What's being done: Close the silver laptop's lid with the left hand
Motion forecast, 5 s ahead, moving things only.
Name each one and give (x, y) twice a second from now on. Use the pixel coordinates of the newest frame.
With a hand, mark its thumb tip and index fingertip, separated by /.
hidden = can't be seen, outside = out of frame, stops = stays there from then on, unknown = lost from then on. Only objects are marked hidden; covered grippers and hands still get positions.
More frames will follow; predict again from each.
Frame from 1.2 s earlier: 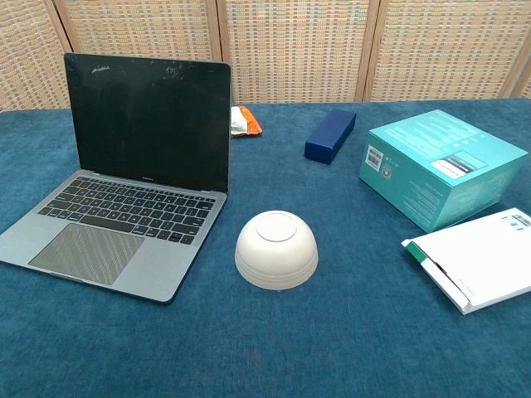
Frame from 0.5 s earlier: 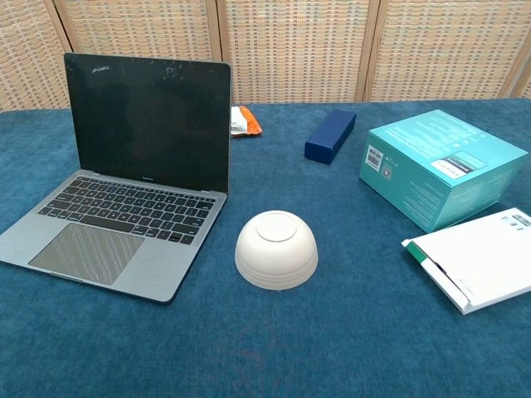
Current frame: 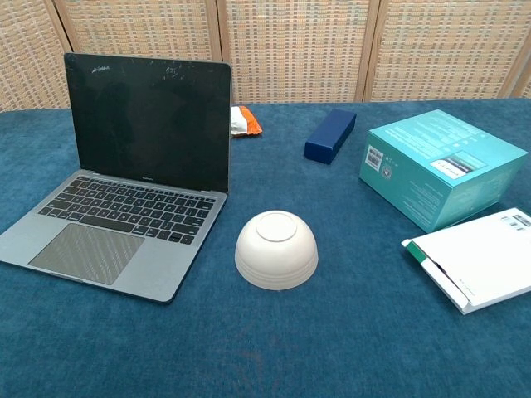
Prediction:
silver laptop: (129, 178) (129, 178) (129, 178) (129, 178) (129, 178) (129, 178) (129, 178) (129, 178) (127, 178) (121, 180) (116, 184)
five-fingered robot hand: outside outside (2, 24)/(80, 17) (48, 15)/(116, 11) (124, 0)/(177, 0) (151, 13)/(194, 19) (168, 41)/(207, 45) (163, 41)/(206, 44) (155, 43)/(199, 55) (133, 47)/(183, 65) (114, 49)/(171, 71)

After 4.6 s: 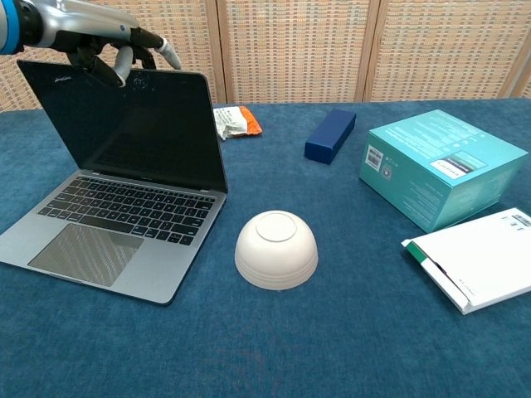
silver laptop: (119, 181) (115, 186) (111, 194) (109, 208) (109, 221) (110, 231) (111, 232) stops
five-fingered robot hand: (126, 49)/(178, 68) (109, 50)/(168, 72) (91, 59)/(156, 86) (77, 80)/(148, 108) (71, 117)/(142, 144) (73, 157)/(139, 183) (79, 187)/(142, 211) (85, 209)/(142, 232) (89, 202)/(145, 216) (80, 175)/(131, 105) (32, 76)/(71, 0)

